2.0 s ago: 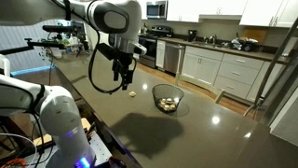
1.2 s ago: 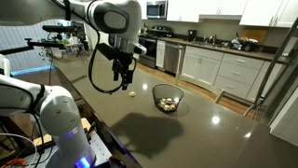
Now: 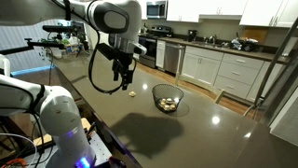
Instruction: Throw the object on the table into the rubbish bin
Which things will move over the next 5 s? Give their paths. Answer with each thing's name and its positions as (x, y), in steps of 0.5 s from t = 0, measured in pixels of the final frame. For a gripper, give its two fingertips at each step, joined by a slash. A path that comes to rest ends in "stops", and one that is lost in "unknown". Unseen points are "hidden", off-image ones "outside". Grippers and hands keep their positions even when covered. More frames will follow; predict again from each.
gripper: (124, 90)/(116, 82) (124, 90)/(116, 82) (124, 90)/(116, 82) (124, 90)/(117, 81) (127, 85)/(118, 79) (129, 82)/(120, 77) (134, 79)/(124, 76) (136, 78)/(126, 75) (135, 79)/(125, 75) (138, 79)/(129, 75) (138, 84)/(129, 80)

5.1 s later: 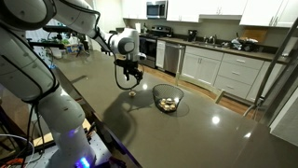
crumpled paper ball: (132, 94) (132, 94) (132, 94) (132, 94) (133, 94) (134, 94) (134, 94) (134, 94) (134, 94) (135, 92) (135, 87)
gripper: (138, 85)/(129, 81) (138, 89)/(129, 86) (140, 93)/(131, 89) (139, 94)/(133, 92) (138, 94)/(134, 93) (138, 95)/(134, 93) (140, 95)/(132, 91) (139, 96)/(131, 93) (137, 97)/(133, 95) (135, 95)/(133, 94) (136, 89)/(134, 88)

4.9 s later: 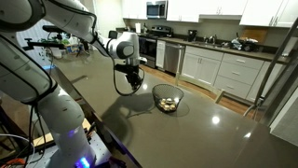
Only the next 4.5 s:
crumpled paper ball: (135, 89) (138, 84) (143, 80) (147, 79) (152, 80) (156, 81) (159, 98) (159, 101) stops
gripper: (136, 90)/(134, 90) (139, 85)/(137, 84) (144, 81)/(142, 80) (149, 79)/(147, 79) (153, 81)/(151, 80) (157, 82)/(155, 81) (161, 82)/(155, 80) stops

